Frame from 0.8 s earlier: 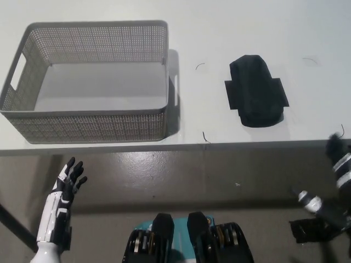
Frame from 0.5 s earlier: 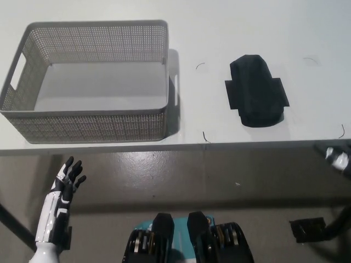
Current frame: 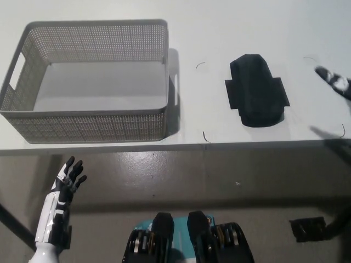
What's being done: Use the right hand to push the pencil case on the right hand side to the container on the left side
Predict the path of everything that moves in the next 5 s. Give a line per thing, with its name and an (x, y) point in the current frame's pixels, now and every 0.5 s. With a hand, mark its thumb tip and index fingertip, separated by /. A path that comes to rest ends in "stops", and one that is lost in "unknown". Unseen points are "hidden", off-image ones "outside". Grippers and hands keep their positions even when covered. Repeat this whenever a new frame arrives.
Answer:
black fabric pencil case: (256, 91) (256, 91) (256, 91) (256, 91) (255, 91) (239, 92) (202, 96) (185, 98) (187, 97) (191, 97) (192, 98)
left robot hand: (81, 168)/(73, 157) (82, 169)/(74, 158) (83, 170)/(75, 160) (82, 171)/(73, 161) (81, 169)/(72, 158) (82, 165)/(73, 154) (82, 161)/(73, 151) (82, 157)/(73, 148) (82, 155)/(73, 144) stops
right robot hand: (316, 68)/(350, 32) (285, 55)/(318, 23) (261, 56)/(290, 29) (253, 76)/(281, 53) (249, 80)/(277, 57) (226, 80)/(254, 58) (187, 83)/(213, 61) (166, 83)/(191, 63) (166, 84)/(193, 63) (179, 62)/(206, 21) (190, 57)/(223, 6)

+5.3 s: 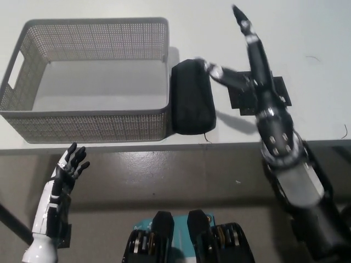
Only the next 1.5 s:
left robot hand: (84, 153)/(75, 143) (83, 146)/(74, 135) (75, 123)/(66, 112) (73, 131)/(64, 121)
right robot hand: (196, 60)/(234, 6) (273, 124)/(316, 72) (311, 171)/(344, 122) (279, 182)/(318, 133)

